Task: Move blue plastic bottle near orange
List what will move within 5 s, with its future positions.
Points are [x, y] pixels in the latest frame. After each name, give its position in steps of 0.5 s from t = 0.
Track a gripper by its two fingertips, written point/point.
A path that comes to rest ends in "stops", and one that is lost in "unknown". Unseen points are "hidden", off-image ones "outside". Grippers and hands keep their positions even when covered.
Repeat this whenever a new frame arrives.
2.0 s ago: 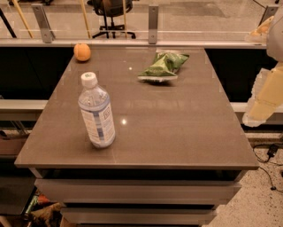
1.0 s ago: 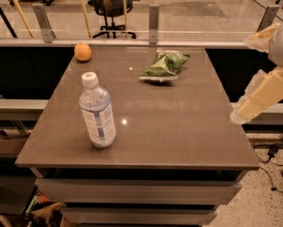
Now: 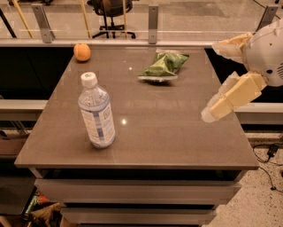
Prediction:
robot gripper with yellow fingers: [205, 117]/[213, 46] [191, 117]/[205, 47] [175, 117]/[192, 49] [156, 120]/[179, 56] [141, 122]/[170, 63] [133, 121]/[167, 66] [125, 120]/[160, 66] [117, 119]/[152, 65] [107, 121]/[142, 68] [96, 122]/[135, 70] [88, 123]/[130, 70]

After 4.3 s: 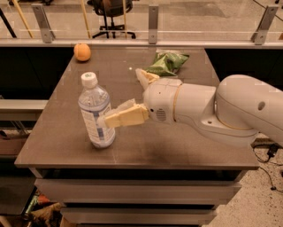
clear plastic bottle with blue label: [97, 113] [97, 113] [97, 113] [97, 113] [97, 112] [97, 111] [95, 108] [94, 100] [99, 78] [106, 55] [114, 38]
robot gripper with yellow fingers: [98, 122]/[137, 70] [90, 123]/[131, 70] [82, 126]/[124, 73] [75, 127]/[113, 78] [75, 117]/[102, 85] [76, 110]/[95, 88] [74, 107]/[93, 86] [73, 100]/[92, 79] [78, 77]/[97, 57] [88, 54]/[105, 35] [97, 33]/[114, 18]

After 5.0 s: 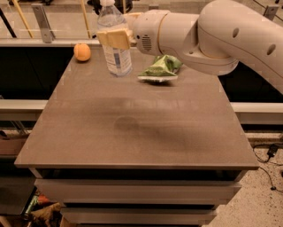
clear plastic bottle with blue label: [114, 38] [112, 37] [112, 33] [112, 28] [108, 27] [105, 28] [103, 29] [100, 30] [100, 32] [100, 37] [100, 40]
robot gripper with yellow fingers: [97, 33]/[114, 18] [95, 32]/[112, 16] [96, 27]/[112, 13] [97, 22]/[111, 10] [95, 19]/[107, 10] [90, 22]/[103, 12] [88, 24]/[101, 14] [86, 24]/[98, 15] [85, 27]/[98, 18] [86, 33]/[99, 24] [87, 35]/[99, 27]

